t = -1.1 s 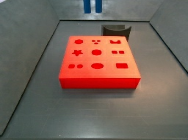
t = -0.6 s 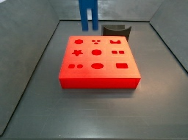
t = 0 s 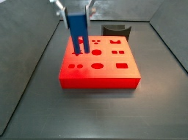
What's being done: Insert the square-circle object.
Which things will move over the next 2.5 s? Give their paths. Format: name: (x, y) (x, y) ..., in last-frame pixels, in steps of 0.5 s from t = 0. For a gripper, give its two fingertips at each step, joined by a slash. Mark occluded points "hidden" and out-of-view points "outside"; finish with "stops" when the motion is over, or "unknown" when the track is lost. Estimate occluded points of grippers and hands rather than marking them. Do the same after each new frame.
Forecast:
blue two-pronged peg: (79, 31) (77, 42) (74, 48) (72, 53) (72, 58) (71, 61)
gripper: (86, 26)/(70, 28) (84, 39)/(69, 40) (80, 47)/(65, 47) (79, 51)/(66, 51) (79, 57)/(66, 56) (78, 60)/(65, 60)

